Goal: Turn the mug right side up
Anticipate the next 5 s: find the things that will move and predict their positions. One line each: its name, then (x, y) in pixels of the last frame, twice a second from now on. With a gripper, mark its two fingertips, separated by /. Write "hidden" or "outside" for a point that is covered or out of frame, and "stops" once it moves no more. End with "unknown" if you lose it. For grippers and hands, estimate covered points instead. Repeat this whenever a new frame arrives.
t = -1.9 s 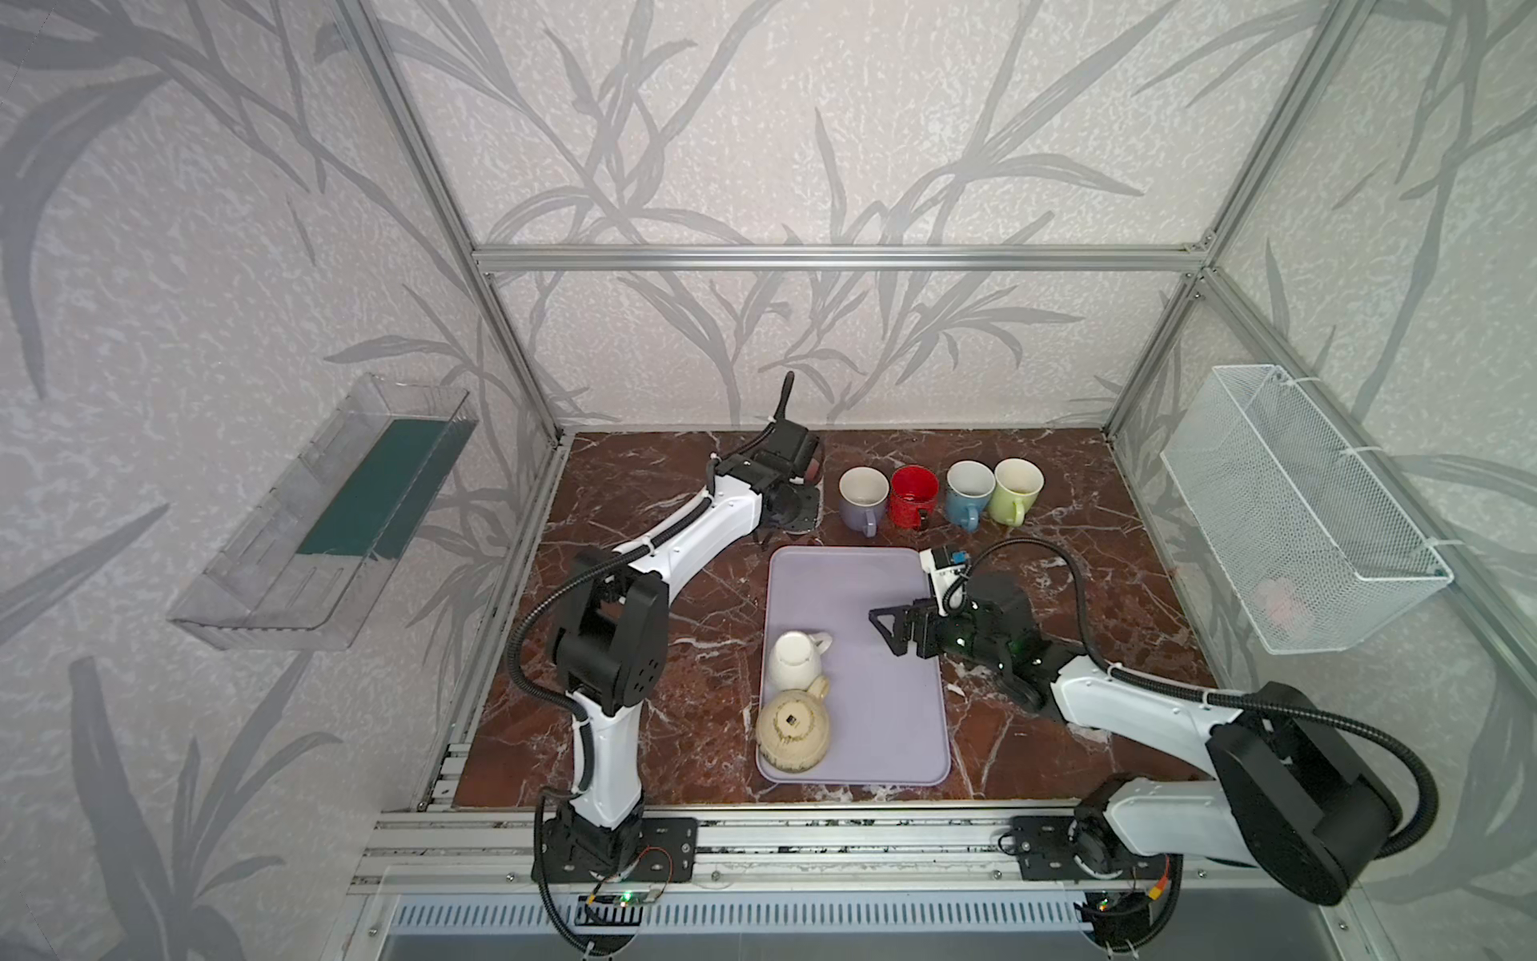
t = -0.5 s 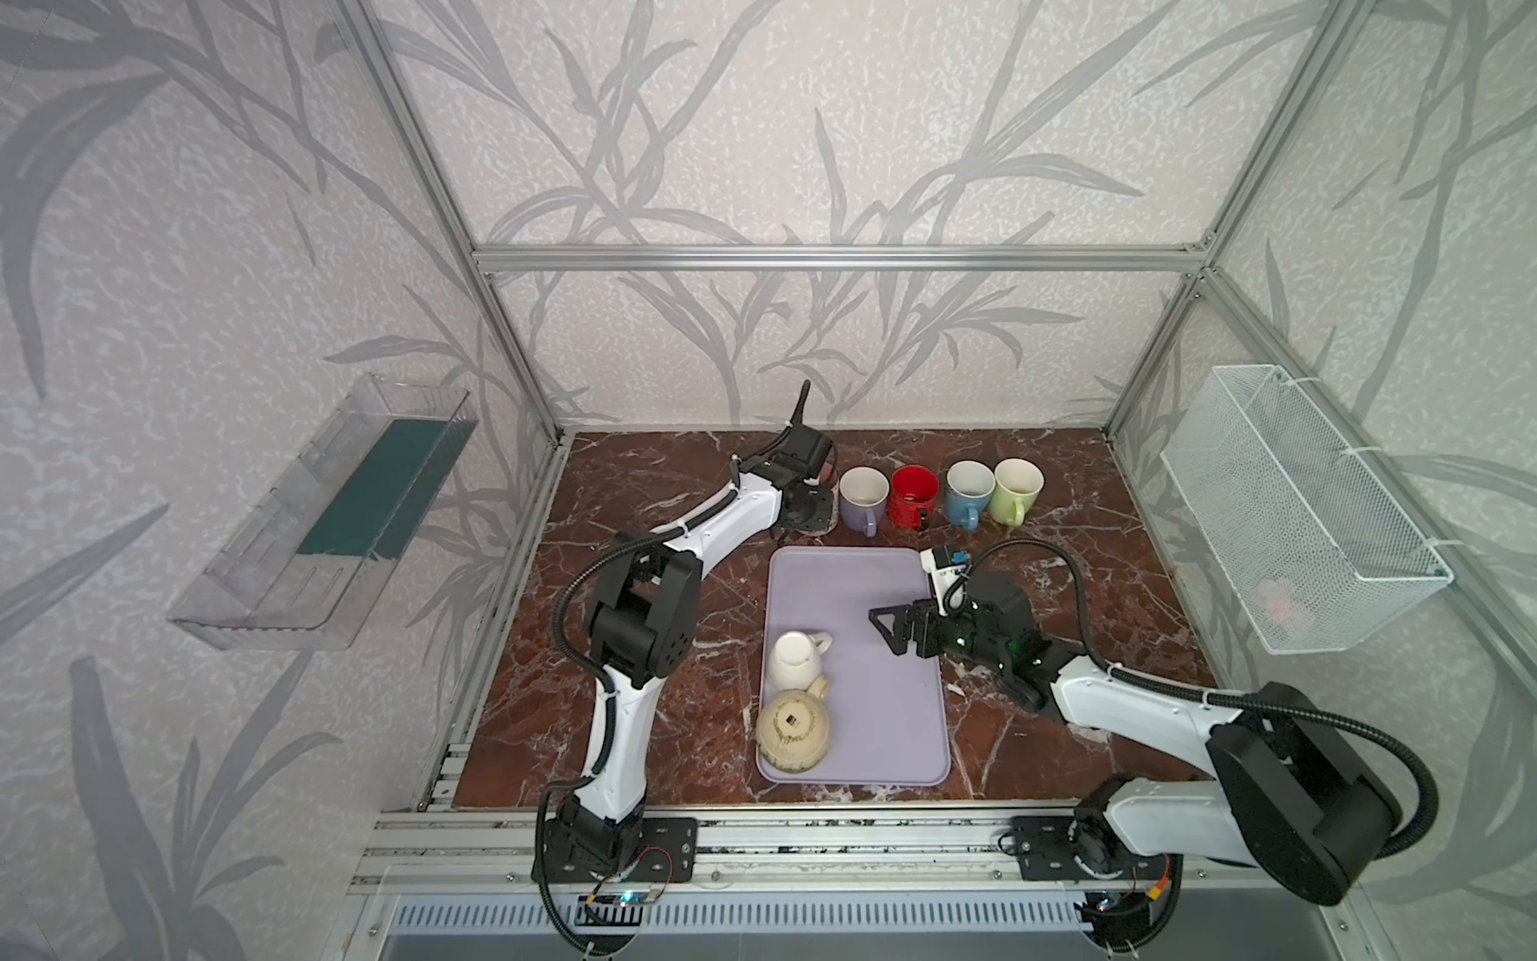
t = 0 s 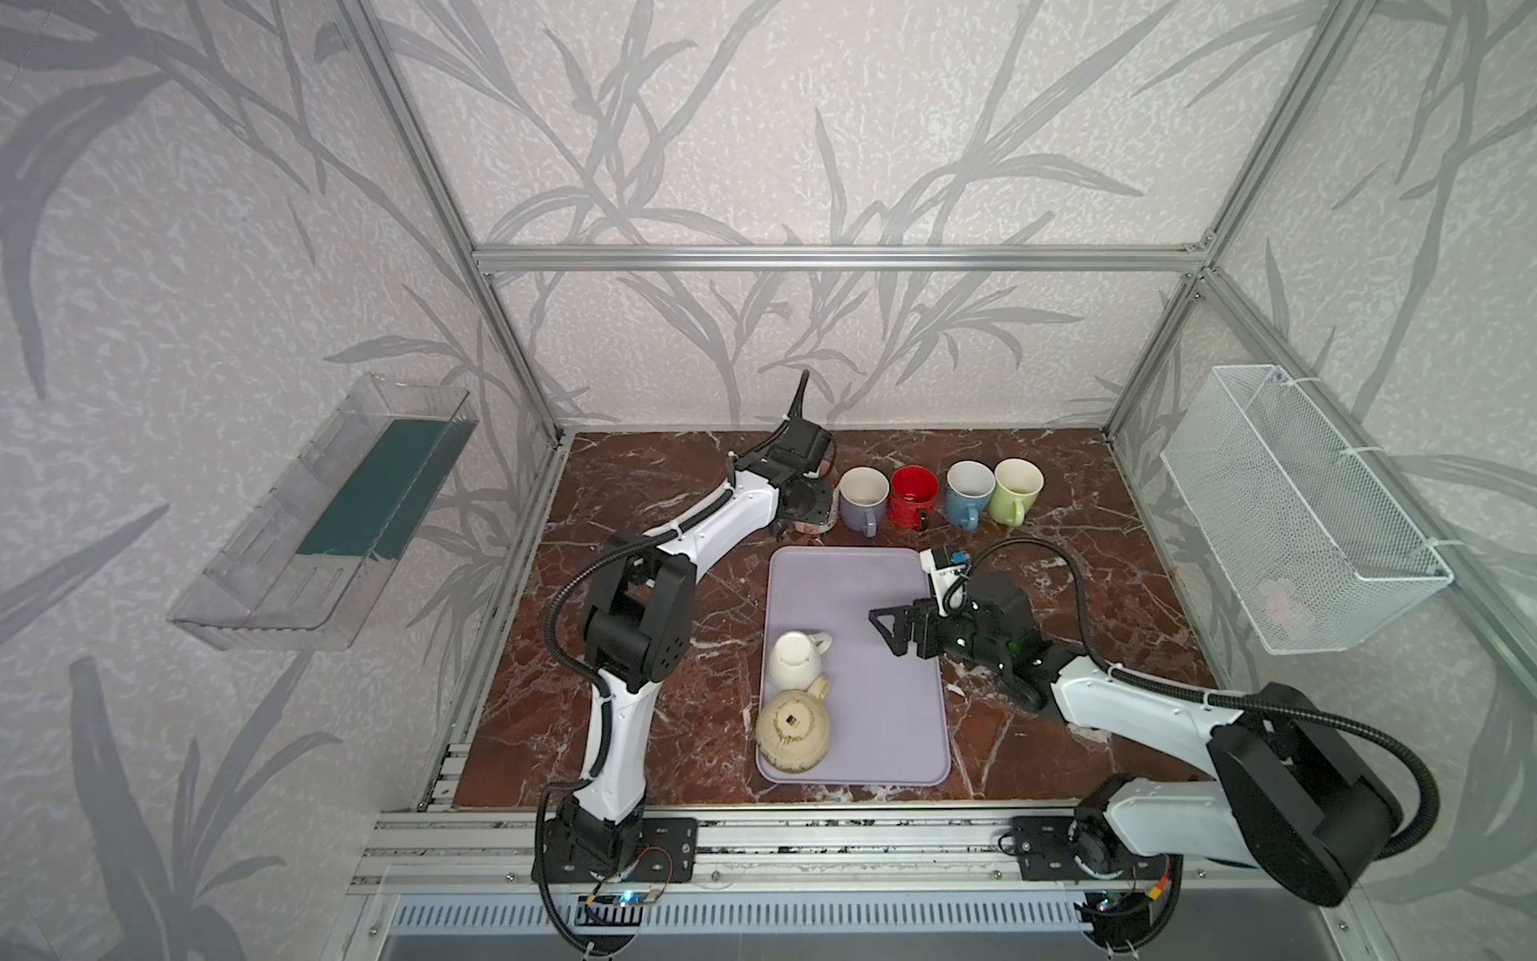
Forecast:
robot's left gripper: (799, 503)/(822, 507) (774, 480)/(811, 487) (725, 570)/(775, 581) (707, 601)/(755, 612) stops
robot's right gripper: (870, 616)/(912, 605) (868, 614)/(912, 597) (833, 602)/(880, 581) (822, 591)/(871, 567) (814, 590)/(861, 564) (819, 606)/(865, 579) (823, 634)/(867, 605) (827, 649)/(870, 615) (839, 660)/(872, 627) (848, 650)/(860, 633) (827, 677)/(838, 656)

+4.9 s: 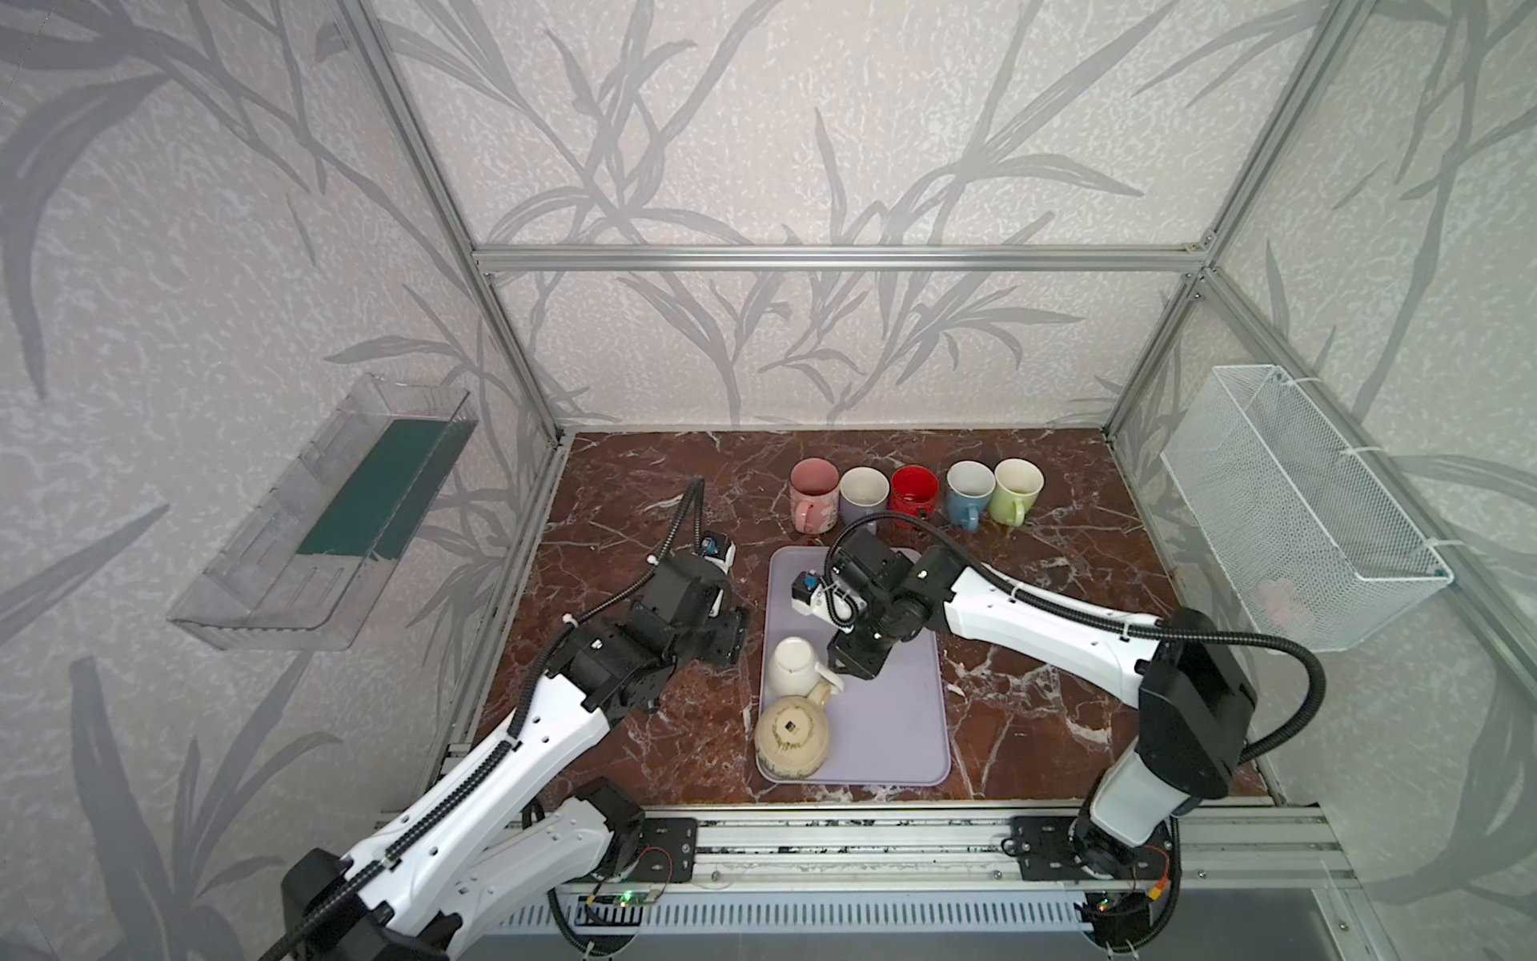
white mug: (795, 665) (795, 665) (792, 660) (792, 655) (795, 651) (812, 617) (842, 567) (852, 541) (845, 538) (835, 538) (828, 538)
robot's left gripper: (699, 604)/(745, 618) (699, 604)/(745, 617) (698, 603)/(744, 617) (698, 603)/(744, 617) (697, 603)/(744, 616) (693, 598)/(740, 612) (732, 592)/(774, 601) (796, 588)/(817, 592) (822, 577)/(833, 582) stops
robot's right gripper: (831, 671)/(843, 650) (817, 685)/(826, 668) (816, 679)/(823, 667) (817, 673)/(821, 666) (817, 671)/(821, 663) (832, 644)/(837, 637) (862, 598)/(867, 593) (859, 576)/(863, 572) (851, 578)/(852, 574) (839, 582)/(840, 578) (834, 583)/(834, 579)

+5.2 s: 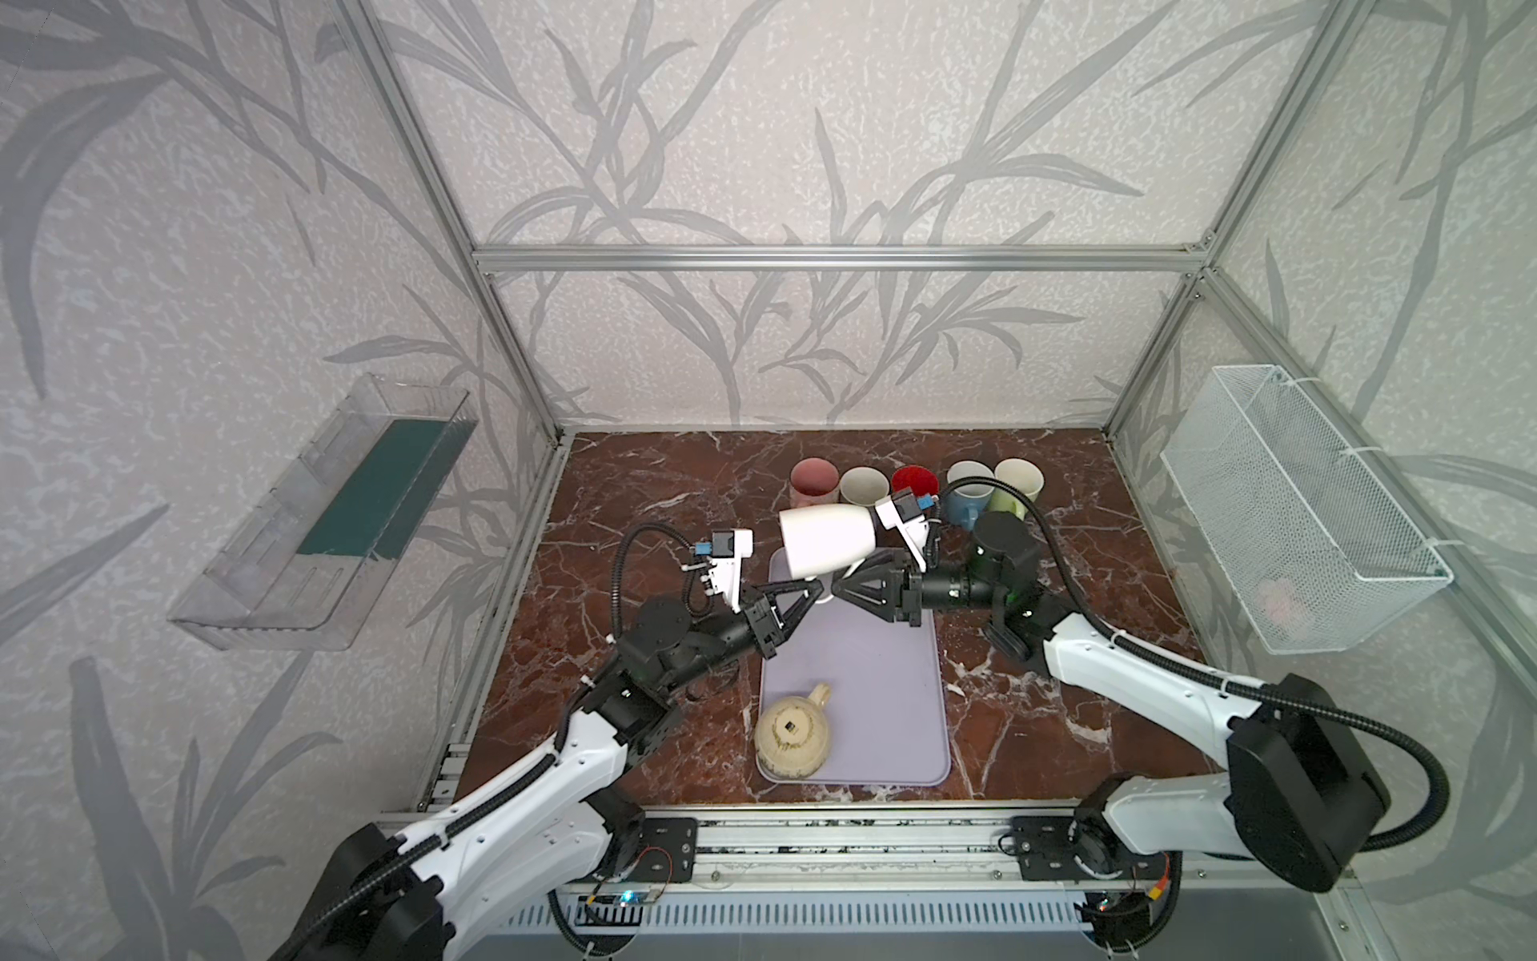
white mug: (826, 538) (773, 548) (735, 521) (740, 495) (761, 488) (759, 496) stops
robot's left gripper: (816, 583)/(818, 584) (771, 588)/(773, 588) (722, 562)/(725, 562) (725, 542)/(728, 543) (738, 516)/(741, 516) (742, 510)/(745, 510) (759, 512)/(761, 512) (764, 512)/(766, 512) (755, 511)/(775, 512) (745, 499)/(772, 501) (723, 542)/(757, 546)
robot's right gripper: (832, 590)/(833, 580) (838, 595)/(851, 575) (855, 602)/(882, 586) (870, 626)/(899, 612) (868, 622)/(896, 612) (869, 622)/(897, 612) (869, 621)/(897, 612) (869, 622)/(897, 613) (869, 622)/(897, 613) (867, 624)/(896, 611) (845, 691)/(875, 661)

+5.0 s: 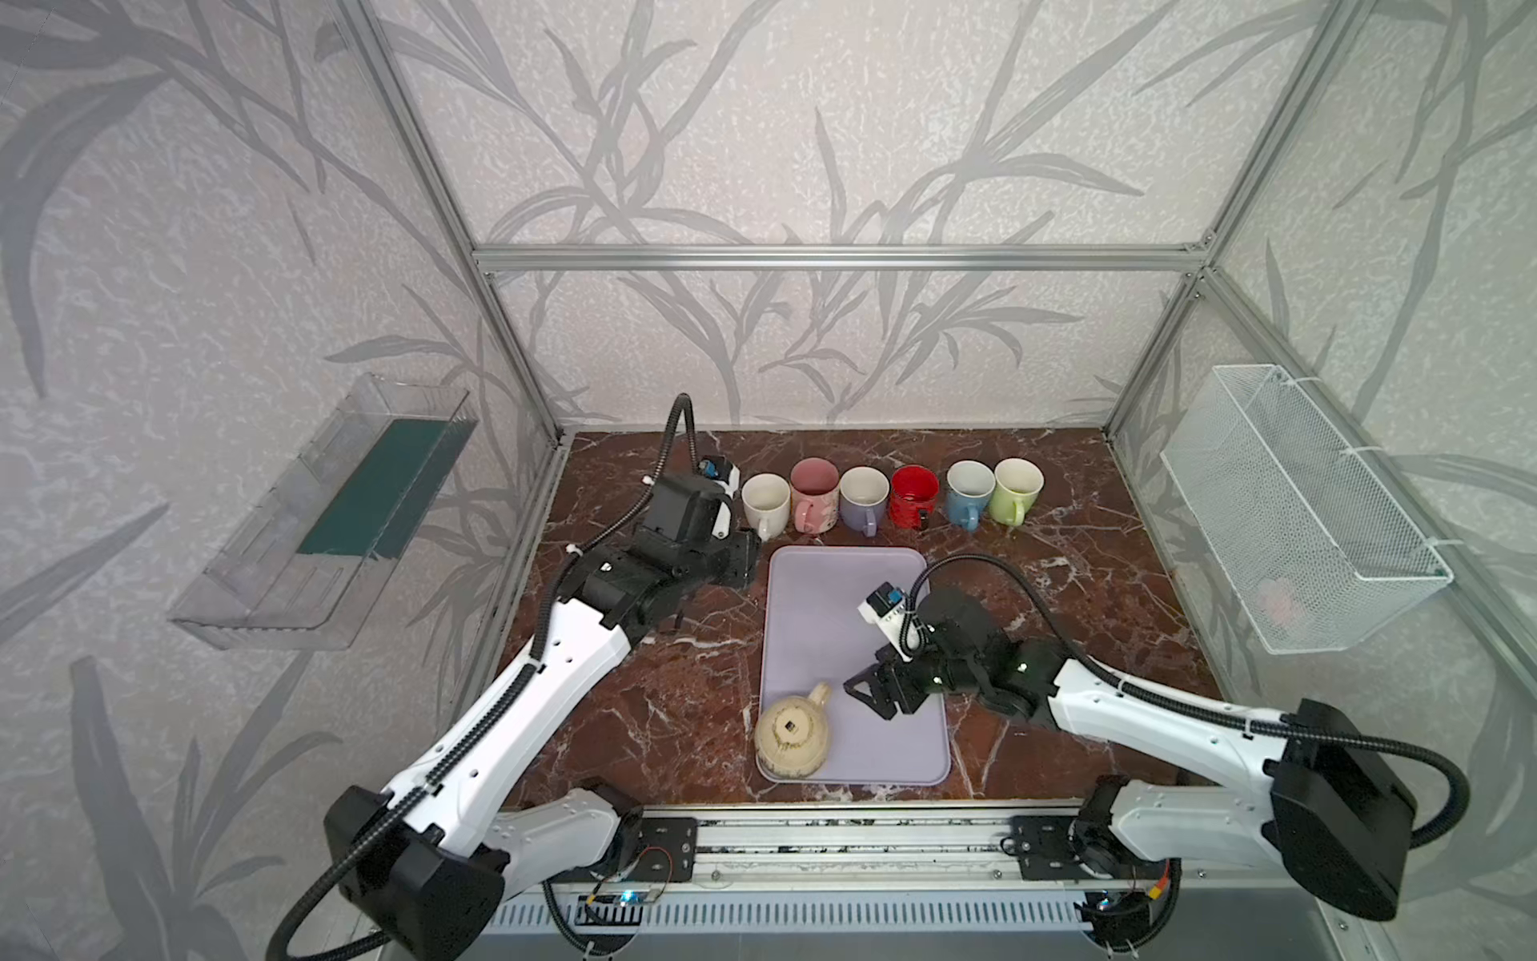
robot's left gripper: (725, 540)/(758, 544) (707, 598)/(740, 602) (716, 633)/(749, 639) stops
robot's right gripper: (846, 687)/(877, 658) (827, 708)/(860, 664) (803, 684)/(837, 640) (820, 700)/(852, 657) (853, 719)/(875, 686) (858, 731)/(867, 709) (853, 760)/(861, 728) (849, 762)/(857, 727) (842, 763)/(848, 732) stops

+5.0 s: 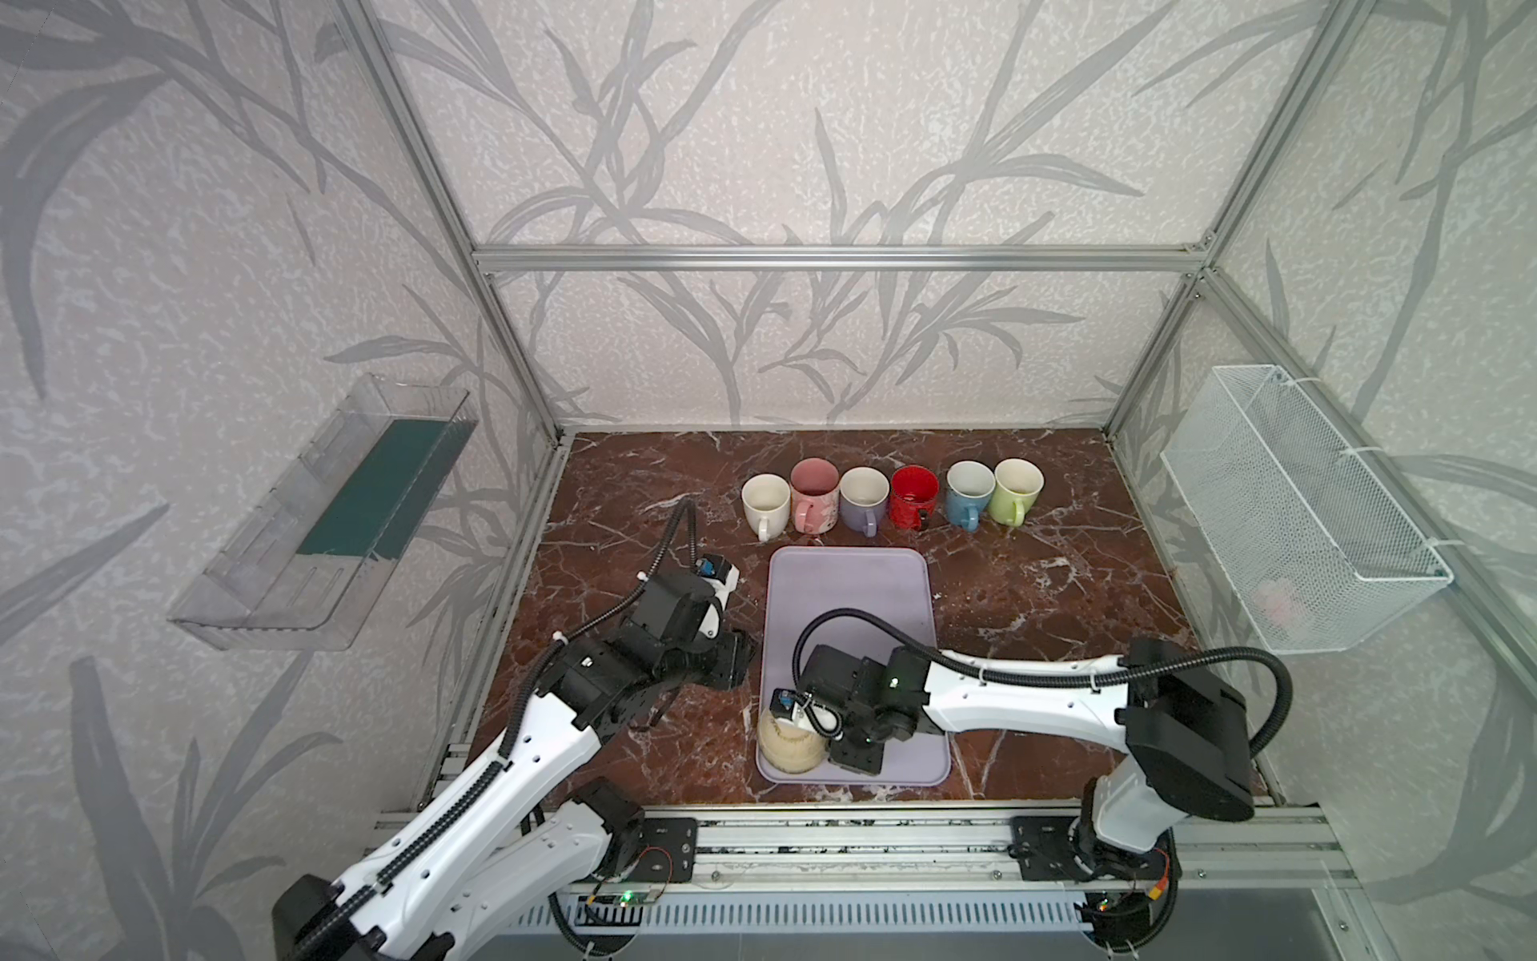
round beige mug: (795, 735) (795, 733) (823, 687) (851, 637) (868, 576) (854, 553) (846, 544) stops
robot's left gripper: (725, 641)/(757, 649) (725, 641)/(756, 649) (724, 635)/(755, 643) (739, 632)/(767, 638) (780, 640)/(790, 642) (820, 622)/(833, 625) (835, 600)/(841, 602) stops
robot's right gripper: (836, 756)/(839, 738) (836, 753)/(838, 739) (844, 742)/(847, 728) (874, 681)/(880, 672) (874, 618)/(880, 614) (856, 596)/(860, 593) (844, 592)/(846, 590) stops

